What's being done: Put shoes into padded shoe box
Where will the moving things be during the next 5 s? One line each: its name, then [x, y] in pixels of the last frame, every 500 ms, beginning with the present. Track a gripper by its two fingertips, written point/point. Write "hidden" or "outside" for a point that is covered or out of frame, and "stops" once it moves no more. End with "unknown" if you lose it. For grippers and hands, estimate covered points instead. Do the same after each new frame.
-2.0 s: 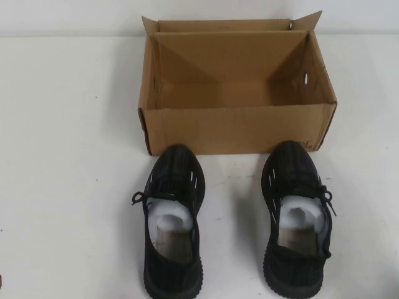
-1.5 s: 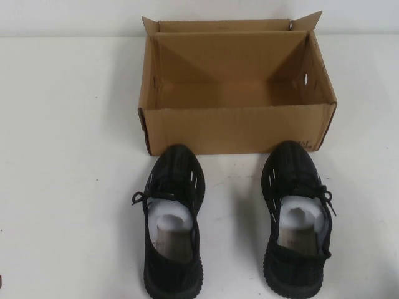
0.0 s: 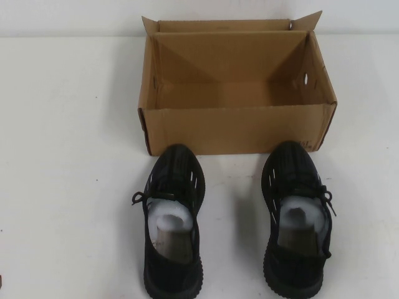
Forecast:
black sneaker: [297, 220] [297, 220] [297, 220] [294, 213] [283, 176] [271, 139] [259, 91] [248, 57] [238, 67] [231, 72] [236, 74]
robot's right gripper: outside [359, 187]/[360, 186] [308, 180]/[311, 158] [302, 181]/[303, 170] [323, 160]/[323, 160] [318, 129]/[318, 129] outside outside outside outside [254, 2]/[254, 2]

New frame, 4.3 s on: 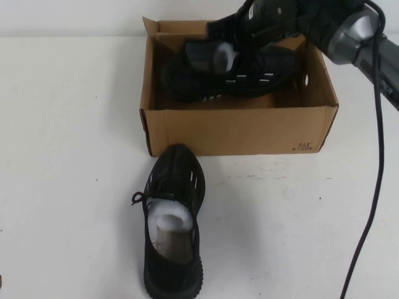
black sneaker: [229, 71] [234, 73] [239, 77] [241, 78] [243, 82] [243, 85] stops
robot's right gripper: outside outside [256, 6]/[256, 6] [251, 2]/[251, 2] [247, 7]/[247, 7] [236, 12]/[257, 6] [281, 9]/[286, 7] [321, 27]/[321, 27] [368, 79]/[368, 79] outside outside

